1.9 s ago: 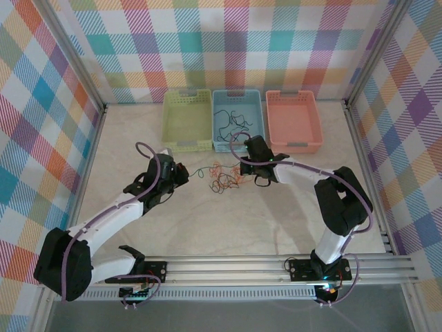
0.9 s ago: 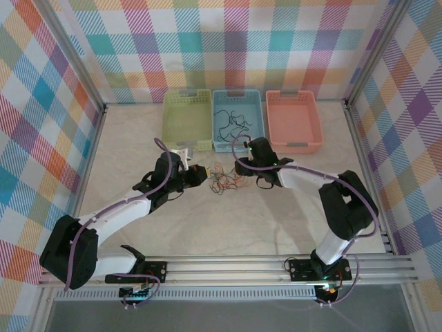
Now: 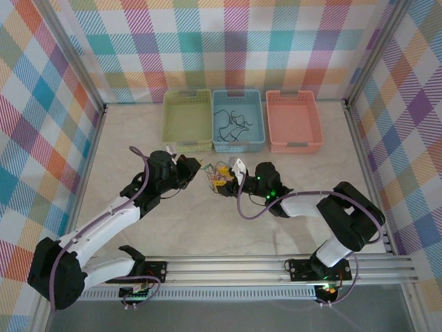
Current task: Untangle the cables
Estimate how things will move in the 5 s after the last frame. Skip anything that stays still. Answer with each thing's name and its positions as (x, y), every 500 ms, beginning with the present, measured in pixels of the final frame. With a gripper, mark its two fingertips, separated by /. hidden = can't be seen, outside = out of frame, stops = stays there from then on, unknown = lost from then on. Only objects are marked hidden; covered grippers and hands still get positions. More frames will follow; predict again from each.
green cable: (214, 169) (220, 174) (220, 174) (220, 173) (217, 172) (206, 169) (204, 170) (207, 174) (210, 171) stops
black cable: (222, 183) (227, 185) (230, 189) (232, 192) (230, 194) (230, 197) (231, 199) stops
orange cable: (222, 178) (224, 179) (226, 182) (227, 185) (225, 189) (222, 194) stops
robot's left gripper: (201, 164)/(201, 164) (218, 167)/(218, 167) (218, 166)/(218, 166) (216, 164)/(216, 164) (207, 152)/(207, 152) (190, 138)/(191, 138) (182, 129)/(182, 129) (174, 129)/(174, 129) (162, 147)/(177, 133) (146, 166)/(163, 153) (163, 173)/(176, 162)
robot's right gripper: (214, 182)/(219, 171) (211, 181)/(216, 170) (212, 180)/(216, 171) (214, 178)/(216, 174) (209, 187)/(210, 186) (206, 194)/(206, 194) (203, 194)/(203, 193) (202, 190)/(202, 189) (206, 193)/(206, 192) stops

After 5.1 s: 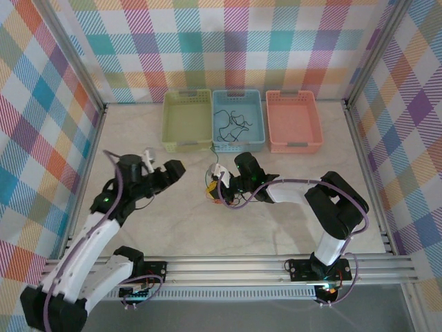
green cable: (211, 169) (211, 170) (211, 171) (210, 170) (205, 164) (201, 159) (190, 149) (169, 129) (169, 116) (218, 89) (253, 91)
black cable: (234, 199) (234, 199) (234, 199) (230, 198) (221, 194) (212, 190) (202, 183) (192, 169) (200, 176) stops
orange cable: (220, 195) (220, 196) (220, 197) (218, 195) (212, 191) (205, 187) (203, 179) (207, 165) (216, 172) stops
robot's left gripper: (172, 177)/(185, 167) (198, 180)/(210, 175) (201, 179)/(210, 176) (207, 180)/(211, 178) (205, 174)/(205, 174) (200, 160)/(200, 160) (197, 156)/(197, 156) (161, 116)/(162, 116) (159, 114)/(159, 113) (210, 79)/(210, 78) (248, 80)/(248, 79)
robot's right gripper: (207, 192)/(207, 192) (208, 192)/(209, 192) (207, 193)/(207, 193) (206, 193)/(206, 193) (202, 188)/(203, 187) (204, 192)/(205, 188) (207, 189)/(207, 189) (219, 177)/(219, 177) (230, 172)/(231, 172) (228, 173)/(228, 173) (225, 175)/(225, 174)

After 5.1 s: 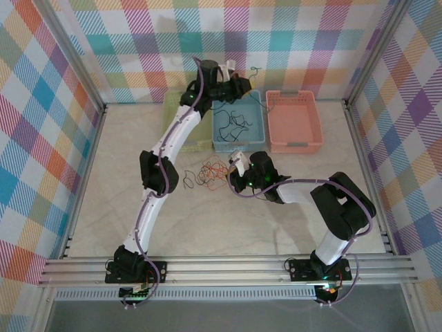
green cable: (260, 93) (280, 116) (294, 129) stops
black cable: (199, 177) (199, 177) (199, 177) (199, 177) (199, 177) (199, 177) (199, 175) (199, 172) (200, 169) (201, 162) (203, 155)
orange cable: (215, 172) (215, 172) (215, 172) (214, 171) (214, 171) (214, 171) (214, 171) (215, 170) (215, 170) (222, 166) (231, 160)
robot's left gripper: (254, 87)/(254, 86) (270, 108)/(281, 99) (263, 102)/(278, 95) (194, 126)/(210, 120) (177, 181)/(190, 174) (181, 184)/(188, 179) (185, 180)/(192, 175) (190, 178)/(190, 178) (180, 156)/(180, 156) (171, 148)/(171, 148) (168, 142)/(168, 142)
robot's right gripper: (225, 175)/(225, 175) (224, 176)/(225, 176) (224, 176)/(224, 175) (223, 174)/(224, 173) (225, 172)/(225, 171) (225, 172)/(225, 172) (224, 172)/(225, 172) (224, 172)/(225, 172) (226, 171)/(227, 170) (239, 162)/(239, 161) (253, 158)/(254, 158)

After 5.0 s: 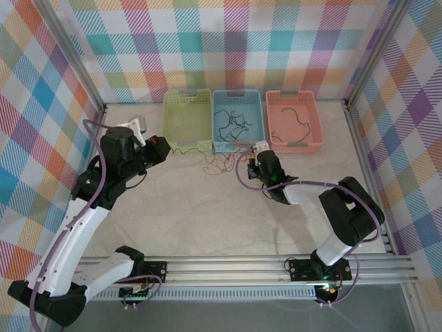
black cable: (203, 155) (197, 154) (189, 156) (181, 156) (174, 154) (178, 155) (190, 157) (202, 159) (207, 165) (212, 164) (222, 163)
orange cable: (231, 160) (244, 163) (249, 165) (249, 166) (248, 166) (249, 167) (253, 169) (257, 171) (261, 168) (271, 163) (270, 164)
robot's left gripper: (168, 142)/(168, 142) (151, 143)/(151, 143) (136, 145)/(136, 145) (99, 130)/(99, 130) (87, 125)/(87, 125) (54, 128)/(54, 128) (96, 124)/(96, 124) (164, 128)/(164, 128) (175, 130)/(175, 130) (185, 131)/(185, 131) (193, 139)/(193, 139)
robot's right gripper: (253, 158)/(254, 158) (268, 160)/(268, 160) (276, 164)/(276, 164) (277, 164)/(278, 164) (280, 165)/(280, 165) (293, 166)/(293, 166) (295, 166)/(295, 167) (281, 160)/(287, 162) (245, 158)/(253, 156) (215, 181)/(223, 169) (214, 177)/(220, 169)

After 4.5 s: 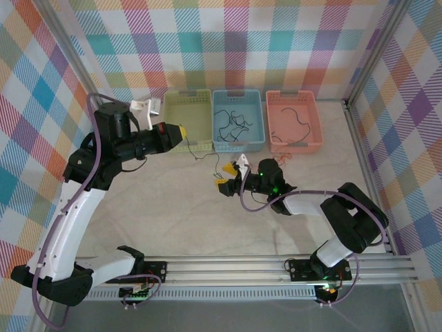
black cable: (212, 164) (222, 163) (233, 163) (240, 182) (250, 205) (250, 212) (247, 215) (252, 218) (255, 236) (248, 216) (240, 161)
orange cable: (271, 163) (270, 164) (269, 165) (268, 168) (270, 169) (270, 172) (270, 173) (270, 171) (269, 169) (260, 170) (250, 172)
robot's left gripper: (185, 132)/(185, 132) (193, 139)/(193, 139) (181, 139)/(196, 134) (180, 150)/(199, 142) (225, 167)/(242, 163) (256, 179)/(272, 183) (255, 196)/(267, 200) (261, 194)/(265, 196) (251, 183)/(252, 183) (238, 178)/(239, 178) (220, 185)/(221, 185)
robot's right gripper: (215, 181)/(223, 169) (214, 177)/(220, 169) (220, 167)/(221, 167) (236, 144)/(236, 143) (240, 183)/(240, 183) (242, 188)/(242, 188) (243, 188)/(243, 188) (244, 190)/(244, 189) (244, 215)/(244, 214) (258, 213)/(258, 213) (244, 124)/(245, 124)

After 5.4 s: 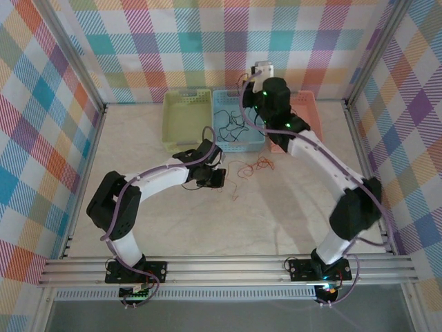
black cable: (243, 105) (233, 122) (231, 127) stops
orange cable: (248, 171) (248, 171) (248, 171) (246, 171) (244, 172) (242, 172) (241, 172) (242, 173) (238, 175) (236, 179) (234, 184)
robot's left gripper: (221, 183)/(221, 183) (221, 185)/(222, 185) (221, 185)/(222, 185) (216, 184)/(216, 184) (212, 184)/(212, 184) (211, 182)/(211, 182) (210, 181)/(210, 181) (199, 180)/(215, 178) (185, 179)/(203, 174) (193, 182)/(210, 177) (214, 191)/(228, 187)
robot's right gripper: (245, 81)/(246, 81) (227, 96)/(238, 94) (243, 112)/(260, 109) (249, 160)/(259, 157) (234, 170)/(242, 168) (223, 178)/(230, 174) (215, 184)/(219, 182) (232, 176)/(232, 176) (226, 177)/(227, 177) (215, 192)/(215, 192) (212, 199)/(212, 199)

